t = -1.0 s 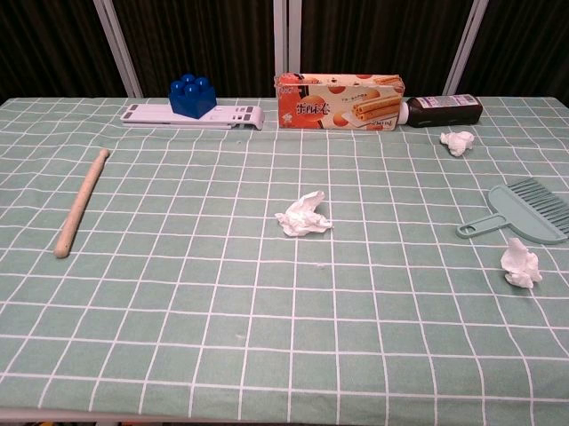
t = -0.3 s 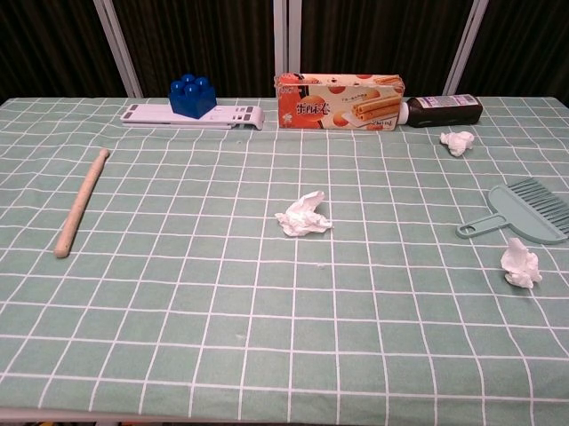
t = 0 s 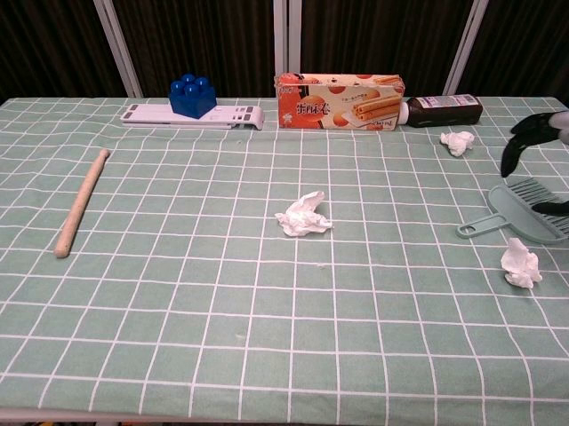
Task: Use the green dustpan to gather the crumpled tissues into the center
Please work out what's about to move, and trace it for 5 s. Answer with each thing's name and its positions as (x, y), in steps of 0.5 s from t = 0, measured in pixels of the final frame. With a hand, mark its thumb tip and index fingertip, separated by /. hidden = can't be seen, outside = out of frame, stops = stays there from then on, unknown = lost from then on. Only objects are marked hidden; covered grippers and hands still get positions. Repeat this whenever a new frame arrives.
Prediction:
green hand brush: (523, 213) (523, 213) (523, 213) (532, 193) (519, 158) (459, 148) (389, 158) (344, 170) (407, 157) (520, 193) (503, 214)
small crumpled white tissue: (457, 143) (457, 143) (457, 143) (457, 143) (453, 144) (444, 147) (376, 164) (319, 185) stops
medium crumpled white tissue: (521, 264) (521, 264) (521, 264) (521, 264) (521, 264) (521, 264) (521, 264) (521, 264) (521, 264) (521, 264) (477, 251)
five-fingered robot hand: (533, 208)/(504, 175) (481, 235)/(461, 213) (486, 236)/(468, 217) (492, 209)/(478, 194) (480, 158)/(471, 142) (425, 130)/(419, 117) (358, 133)/(351, 121) (322, 138)/(311, 121) (397, 108)/(384, 88) (512, 154)/(506, 135) (489, 173)/(488, 159)

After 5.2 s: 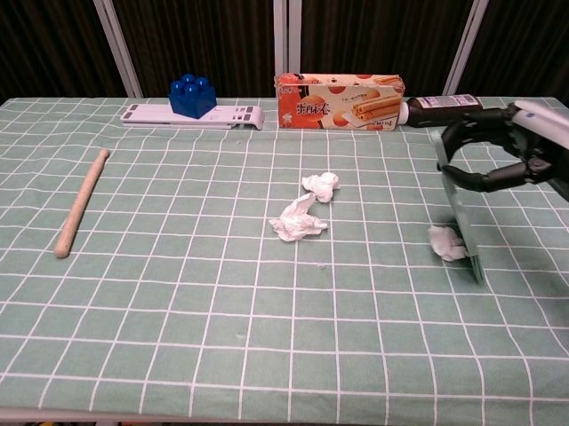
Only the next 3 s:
green hand brush: (460, 215) (385, 182) (358, 144) (334, 149) (327, 156) (413, 151) (476, 174)
small crumpled white tissue: (321, 186) (320, 186) (320, 186) (315, 189) (300, 196) (293, 199) (293, 199)
large crumpled white tissue: (298, 221) (298, 221) (298, 221) (298, 221) (291, 228) (286, 233) (286, 233)
medium crumpled white tissue: (448, 243) (365, 212) (339, 196) (334, 200) (323, 211) (317, 216) (317, 216)
five-fingered robot hand: (441, 168)/(443, 156) (365, 134)/(369, 123) (334, 106)/(333, 95) (304, 118)/(301, 107) (301, 121)/(294, 108) (380, 140)/(368, 125) (451, 185)/(418, 153)

